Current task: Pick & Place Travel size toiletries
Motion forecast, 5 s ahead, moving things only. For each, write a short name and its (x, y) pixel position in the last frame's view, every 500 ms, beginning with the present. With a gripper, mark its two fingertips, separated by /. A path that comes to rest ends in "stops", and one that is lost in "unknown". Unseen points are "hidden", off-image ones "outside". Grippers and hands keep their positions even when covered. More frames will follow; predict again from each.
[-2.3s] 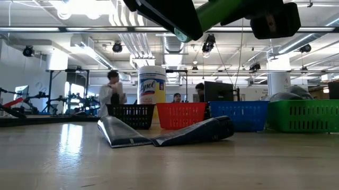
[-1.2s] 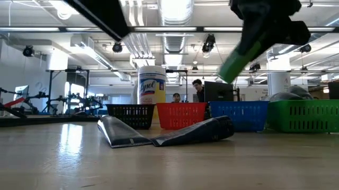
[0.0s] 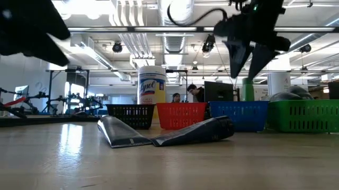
small green bottle: (247, 98) (244, 107) (243, 107) (243, 107) (245, 112) stops
dark gray toiletry tube: (121, 132) (121, 132) (121, 132) (121, 132) (121, 132) (121, 132) (121, 132) (121, 132) (119, 133) (114, 134) (99, 105)
robot's left gripper: (63, 60)/(66, 31) (103, 70)/(104, 52) (104, 95)/(103, 83) (115, 83)/(118, 63) (115, 83)/(118, 64) (112, 69)/(91, 52) (126, 88)/(99, 89) (133, 111)/(101, 117) (122, 130)/(94, 134) (105, 132)/(89, 133) (82, 108)/(69, 104)
robot's right gripper: (234, 81)/(251, 81) (220, 89)/(237, 92) (235, 67)/(254, 67) (227, 92)/(243, 93) (233, 84)/(241, 89) (233, 53)/(241, 63) (261, 39)/(274, 56) (255, 36)/(274, 56) (249, 38)/(270, 58) (247, 41)/(268, 59) (230, 35)/(257, 54)

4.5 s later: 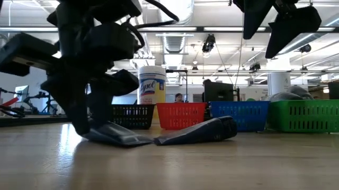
dark gray toiletry tube: (114, 134) (99, 105) (123, 50) (159, 69) (169, 95) (180, 121) stops
dark navy toiletry tube: (199, 131) (199, 131) (199, 131) (199, 131) (199, 131) (199, 131) (199, 131) (201, 132) (205, 133) (201, 118) (179, 65)
robot's left gripper: (105, 132)/(89, 133) (82, 108)/(69, 104) (108, 49)/(111, 39) (156, 74)/(163, 67) (174, 91)/(182, 84) (174, 105)/(186, 96) (187, 75)/(193, 60) (193, 100)/(204, 94) (222, 137)/(244, 144) (225, 137)/(234, 140) (185, 64)/(193, 60)
robot's right gripper: (247, 41)/(268, 59) (230, 35)/(257, 54) (210, 34)/(238, 53) (205, 39)/(226, 55) (204, 54)/(220, 65) (210, 56)/(223, 65) (216, 43)/(225, 56) (240, 31)/(252, 48) (259, 34)/(272, 48) (271, 33)/(278, 45) (278, 19)/(294, 30)

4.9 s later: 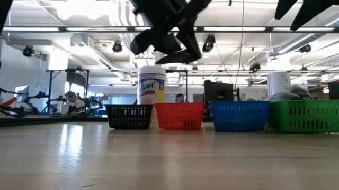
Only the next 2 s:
dark navy toiletry tube: (179, 57) (180, 95) (181, 118) stops
robot's left gripper: (190, 64)/(199, 60) (182, 93)/(190, 89) (180, 100)/(195, 93) (171, 9)/outside (122, 17)/outside
robot's right gripper: (277, 20)/(291, 30) (279, 22)/(294, 31) (281, 26)/(296, 33) (262, 4)/(270, 20) (256, 15)/(256, 30)

